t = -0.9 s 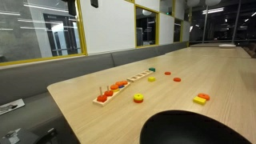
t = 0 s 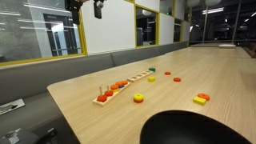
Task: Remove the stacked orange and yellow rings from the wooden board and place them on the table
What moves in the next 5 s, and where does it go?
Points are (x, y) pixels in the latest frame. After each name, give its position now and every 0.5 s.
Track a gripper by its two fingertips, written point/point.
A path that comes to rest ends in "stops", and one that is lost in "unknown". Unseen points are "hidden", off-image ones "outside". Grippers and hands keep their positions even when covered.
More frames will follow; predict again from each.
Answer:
orange ring: (114, 87) (114, 87) (114, 87) (114, 87) (114, 87) (114, 87) (114, 87) (115, 87) (115, 87) (116, 85) (118, 83)
gripper: (99, 18)/(78, 24) (108, 43)/(88, 43) (116, 63)/(96, 62) (116, 76)/(95, 74) (119, 85)/(100, 82) (122, 89)/(104, 86) (123, 90)/(106, 87) (122, 89)/(109, 87) (120, 89)/(112, 88) (120, 88)/(113, 86) (122, 84)/(114, 83)

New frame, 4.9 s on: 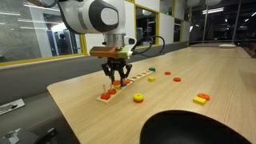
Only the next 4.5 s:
orange ring: (117, 83) (121, 84) (126, 85) (130, 86) stops
yellow ring: (117, 85) (122, 87) (126, 88) (131, 89) (132, 90) stops
gripper: (121, 85)/(114, 84) (124, 79)/(116, 79) (133, 81)/(125, 80) (135, 89)/(127, 88) (137, 90)/(127, 89) (144, 84)/(126, 83) (141, 59)/(120, 59) (133, 33)/(108, 34) (133, 21)/(107, 22) (133, 19)/(108, 20)

